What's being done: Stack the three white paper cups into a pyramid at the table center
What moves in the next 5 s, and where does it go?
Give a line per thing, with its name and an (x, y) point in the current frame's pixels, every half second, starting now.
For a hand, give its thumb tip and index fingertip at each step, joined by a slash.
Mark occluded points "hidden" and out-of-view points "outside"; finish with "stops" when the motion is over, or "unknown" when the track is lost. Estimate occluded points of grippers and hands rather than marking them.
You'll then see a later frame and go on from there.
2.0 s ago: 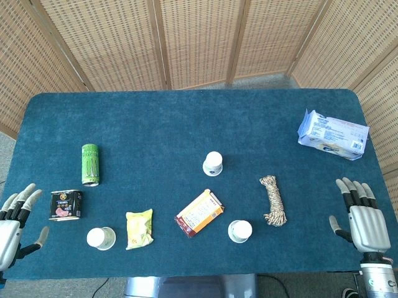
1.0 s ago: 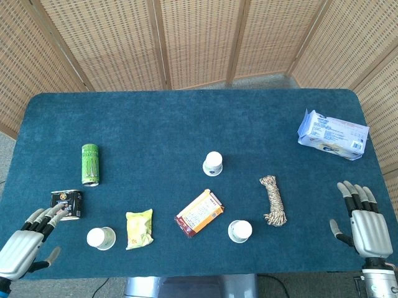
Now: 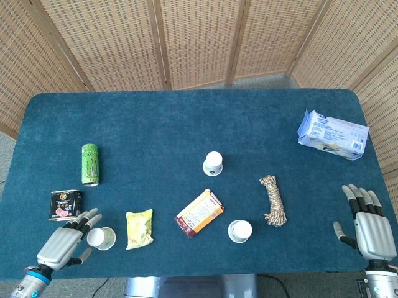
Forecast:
white paper cup: (101, 238) (101, 238) (102, 229) (115, 201) (153, 189) (173, 186) (176, 186) stops
left robot hand: (90, 250)/(101, 216) (98, 250)/(108, 226) (100, 239)/(107, 220) (111, 211)/(120, 192) (149, 197)/(158, 181) (168, 193)/(178, 176) (164, 189)/(176, 164) (154, 184)/(167, 153) (129, 189)/(142, 157) (95, 202)/(106, 167) (72, 214)/(80, 176)
right robot hand: (336, 223)/(344, 187) (338, 225)/(346, 188) (338, 225)/(346, 188) (339, 226)/(348, 189) (345, 229)/(354, 192) (350, 231)/(361, 195) (354, 233)/(365, 196) (353, 232)/(364, 195) (331, 232)/(336, 195) (290, 239)/(282, 202) (256, 253)/(236, 219)

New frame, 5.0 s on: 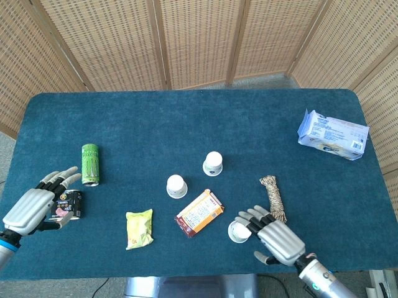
white paper cup: (240, 231) (240, 231) (240, 231) (240, 231) (239, 229) (231, 222) (219, 213) (208, 204) (200, 197) (194, 193) (189, 191)
left robot hand: (72, 214)/(80, 176) (63, 215)/(70, 177) (58, 217)/(65, 179) (58, 218)/(65, 179) (59, 217)/(65, 178) (56, 217)/(62, 178) (54, 216)/(60, 178) (52, 215)/(58, 176) (48, 214)/(53, 176) (43, 215)/(47, 176) (40, 215)/(43, 176)
right robot hand: (256, 253)/(236, 219) (243, 251)/(221, 220) (243, 246)/(223, 217) (243, 242)/(232, 224) (243, 240)/(232, 223) (235, 232)/(224, 214) (224, 223)/(212, 205) (211, 212)/(199, 195) (202, 205)/(189, 187) (195, 200)/(182, 183) (190, 198)/(176, 182)

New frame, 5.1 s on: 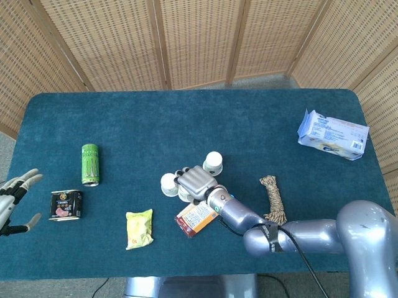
white paper cup: (170, 185) (163, 185) (162, 185) (162, 185) stops
white paper cup: (188, 191) (182, 190) stops
left robot hand: (39, 215)/(42, 176) (34, 216)/(36, 178) (34, 216)/(36, 178) (34, 217)/(35, 178) (31, 219)/(32, 180) (32, 220)/(33, 181) (37, 219)/(40, 180) (47, 218)/(53, 179) (58, 214)/(66, 177) (66, 206)/(75, 171) (78, 201)/(88, 167)
right robot hand: (189, 197)/(175, 181) (183, 197)/(169, 180) (183, 196)/(169, 181) (182, 196)/(168, 181) (182, 197)/(167, 180) (184, 199)/(167, 179) (189, 200)/(171, 178) (199, 199)/(181, 174) (217, 193)/(201, 162) (237, 186)/(224, 152) (257, 186)/(248, 151)

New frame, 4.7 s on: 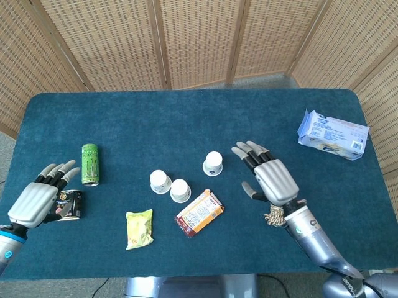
white paper cup: (160, 182) (160, 182) (160, 182) (160, 182) (160, 182) (159, 183) (157, 187) (160, 192) stops
left robot hand: (70, 204)/(79, 169) (84, 200)/(95, 166) (107, 194)/(121, 163) (135, 192)/(152, 164) (155, 192)/(172, 165) (158, 193)/(174, 168) (157, 196)/(171, 177) (161, 199)/(174, 181) (163, 200)/(177, 175) (157, 199)/(171, 170) (127, 193)/(141, 159)
right robot hand: (244, 184)/(233, 149) (265, 188)/(258, 152) (280, 189)/(274, 154) (294, 191)/(291, 154) (304, 192)/(304, 155) (307, 193)/(308, 156) (308, 193)/(309, 157) (310, 195)/(311, 158) (311, 196)/(312, 159) (309, 197)/(310, 160) (281, 195)/(274, 160)

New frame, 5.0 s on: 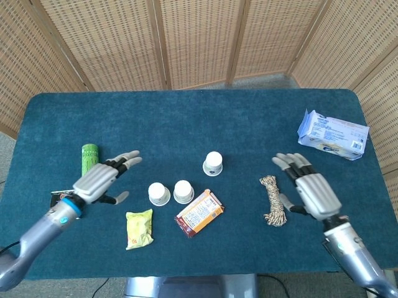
white paper cup: (213, 164) (213, 164) (213, 164) (213, 164) (213, 166) (214, 171) (209, 174) (196, 177) (182, 183) (172, 185) (168, 185)
left robot hand: (127, 193)/(141, 159) (84, 210)/(95, 172) (73, 214)/(82, 175) (66, 217)/(74, 177) (59, 220)/(67, 179) (56, 223)/(63, 182) (55, 225)/(62, 184) (57, 224)/(64, 183) (58, 222)/(66, 182) (57, 222)/(63, 182) (55, 221)/(62, 182)
right robot hand: (281, 195)/(274, 160) (239, 190)/(225, 157) (213, 182)/(198, 152) (211, 177)/(197, 150) (209, 174)/(197, 152) (207, 175)/(198, 159) (202, 179)/(193, 165) (190, 183)/(178, 168) (176, 191)/(162, 175) (164, 193)/(152, 177) (159, 192)/(147, 177)

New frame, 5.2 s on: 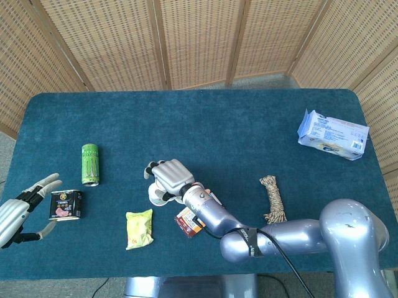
left robot hand: (55, 221)/(62, 182) (55, 222)/(61, 183) (54, 222)/(60, 183) (55, 223)/(61, 183) (55, 223)/(61, 183) (55, 223)/(62, 183) (57, 223)/(64, 184) (61, 224)/(69, 184) (66, 224)/(75, 184) (64, 224)/(72, 183) (60, 223)/(66, 183)
right robot hand: (157, 192)/(146, 177) (157, 193)/(146, 177) (161, 194)/(147, 173) (164, 196)/(148, 171) (167, 197)/(150, 172) (171, 197)/(154, 171) (181, 193)/(164, 167) (199, 188)/(183, 162) (223, 181)/(209, 153) (254, 176)/(244, 145) (275, 174)/(269, 142)

